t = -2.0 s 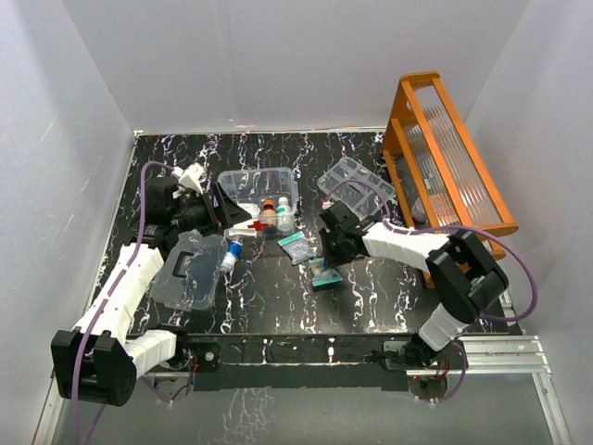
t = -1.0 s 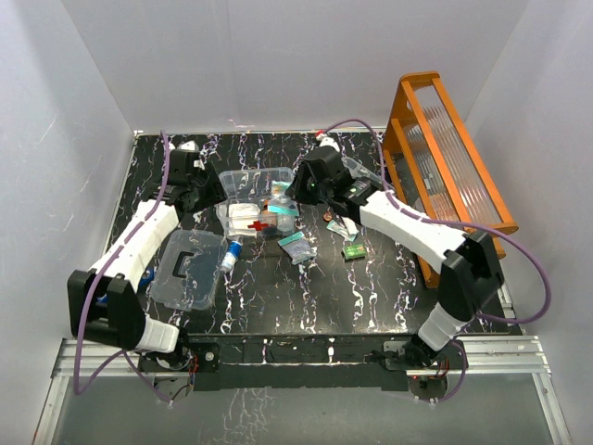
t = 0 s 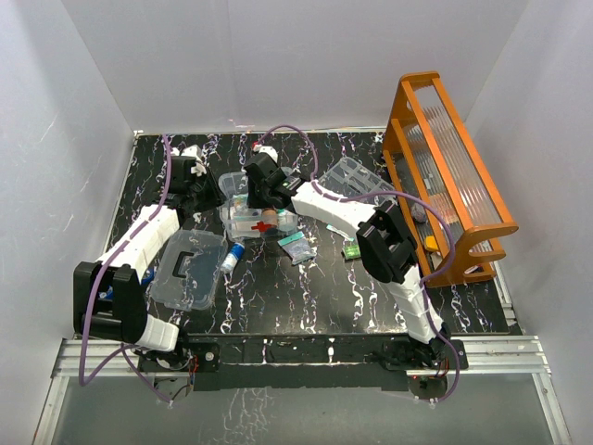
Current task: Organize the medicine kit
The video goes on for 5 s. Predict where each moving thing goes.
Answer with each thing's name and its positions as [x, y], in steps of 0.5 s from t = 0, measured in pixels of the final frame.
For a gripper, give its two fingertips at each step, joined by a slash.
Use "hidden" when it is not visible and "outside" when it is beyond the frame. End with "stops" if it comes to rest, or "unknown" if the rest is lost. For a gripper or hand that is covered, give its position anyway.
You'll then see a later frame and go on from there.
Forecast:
teal-topped plaster bag: [241, 205] [238, 212] [244, 215] stops
teal-topped clear bag: [296, 248] [296, 248] [296, 248] [296, 248] [296, 248] [296, 248] [297, 248] [297, 247] [286, 249] [276, 250] [272, 234]
robot's left gripper: [219, 201]/[226, 198] [220, 204]/[228, 201] [209, 190]/[219, 186] [205, 185]/[218, 180] [212, 202]/[228, 197] [220, 207]/[235, 202] [223, 207]/[237, 201] [237, 225]/[249, 219] [262, 251]/[275, 243] [266, 248]/[274, 241] [270, 233]/[273, 232]
robot's right gripper: [249, 203]/[253, 203] [247, 212]/[251, 212] [247, 216]/[254, 216] [242, 208]/[255, 207] [289, 210]/[310, 210] [312, 241]/[326, 242] [302, 247]/[312, 247] [308, 252]/[312, 252] [290, 252]/[294, 253] [281, 249]/[286, 249] [275, 236]/[288, 237]

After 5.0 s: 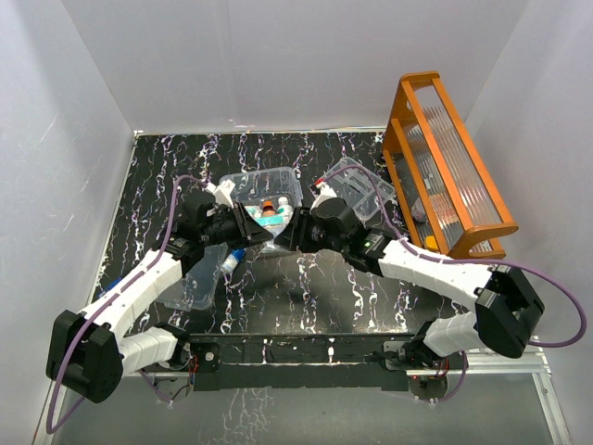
teal-topped clear bag: [272, 235] [279, 210] [282, 201] [276, 190] [266, 184] [245, 201] [244, 210] [242, 214] stops
robot's left gripper: [270, 236]/[272, 235] [277, 214]/[279, 214] [279, 209]/[281, 208] [272, 204]/[278, 203] [203, 200]/[225, 194] [194, 200]/[218, 194] [194, 200]/[218, 194] [194, 201]/[219, 195] [194, 202]/[220, 196] [220, 225]/[241, 230] [235, 251]/[252, 260]
robot's right gripper: [276, 239]/[287, 240] [287, 208]/[301, 205] [286, 212]/[288, 211] [281, 205]/[282, 204] [265, 186]/[268, 187] [244, 206]/[247, 207] [239, 213]/[243, 214] [237, 217]/[250, 218] [243, 205]/[260, 205] [297, 199]/[316, 201] [307, 209]/[326, 213]

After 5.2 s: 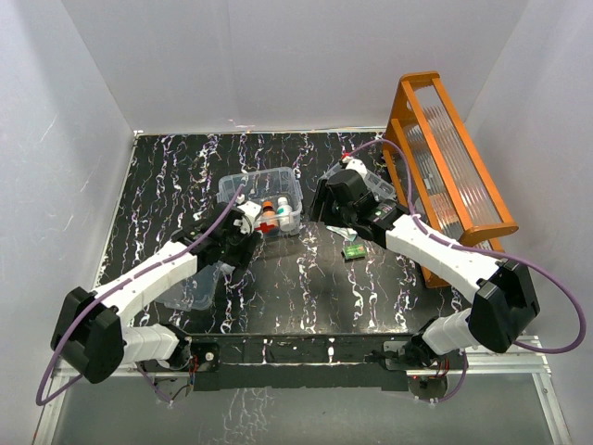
blue and white bandage roll: [233, 258] [233, 258] [234, 260] hidden hidden [238, 262] [247, 247] [259, 217] [265, 192] [268, 192] [271, 196]
robot's left gripper: [232, 252]/[248, 260] [234, 254]/[245, 257] [232, 253]/[244, 256] [229, 257]/[240, 259] [228, 258]/[236, 259] [231, 260]/[233, 260] [244, 248]/[245, 249] [262, 189]/[264, 190] [260, 186]/[261, 187] [269, 187]/[270, 188] [271, 192]/[272, 193]
robot's right gripper: [309, 211]/[328, 215] [314, 209]/[333, 213] [314, 209]/[333, 214] [314, 210]/[333, 214] [314, 209]/[333, 213] [315, 209]/[334, 213] [316, 207]/[334, 212] [322, 203]/[340, 208] [329, 204]/[347, 209] stops

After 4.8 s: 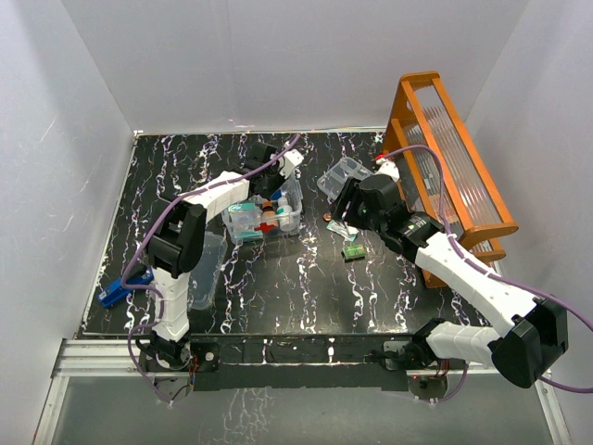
robot's left gripper: [271, 190]/[272, 191] [272, 190]/[274, 191] [252, 164]/[268, 170] [216, 196]/[242, 197] [205, 223]/[231, 220] [204, 220]/[230, 220] [205, 214]/[231, 215] stops
robot's right gripper: [331, 206]/[349, 212] [331, 206]/[350, 212] [337, 212]/[358, 217] [343, 226]/[367, 229] [341, 220]/[359, 220] [349, 222]/[353, 222] [345, 210]/[347, 210] [338, 184]/[340, 183] [339, 190]/[341, 189] [336, 188]/[347, 183] [330, 198]/[344, 193]

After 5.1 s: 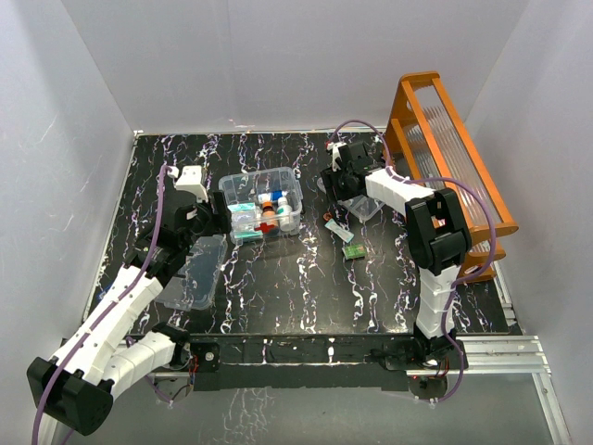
clear divided tray: [355, 191] [351, 199] [347, 209] stops
small teal and white sachet: [339, 231] [339, 232] [338, 234] [337, 235] [337, 236] [338, 237] [338, 237] [338, 237] hidden [347, 209] [347, 216]
robot's right gripper: [329, 200]/[344, 195] [326, 207]/[339, 204] [321, 223]/[335, 224] [326, 217]/[340, 217] [323, 232]/[333, 227] [329, 234]/[340, 229] [330, 235]/[339, 231] [329, 234]/[331, 233] [331, 198]/[333, 197] [335, 204]/[337, 203] [334, 209]/[340, 205]

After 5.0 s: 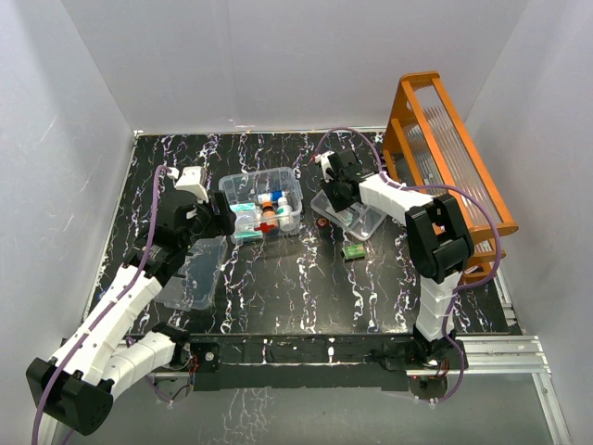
small green box: [354, 251] [354, 251] [354, 251] [354, 251] [354, 251] [355, 249] [355, 238] hidden [366, 221] stops
robot's right gripper: [334, 208]/[339, 205] [329, 208]/[340, 203] [337, 217]/[358, 216] [343, 245]/[375, 246] [342, 254]/[371, 252] [347, 252]/[365, 249] [347, 231]/[366, 226] [356, 228]/[373, 219] [358, 227]/[375, 216] [357, 226]/[374, 214] [348, 209]/[368, 203]

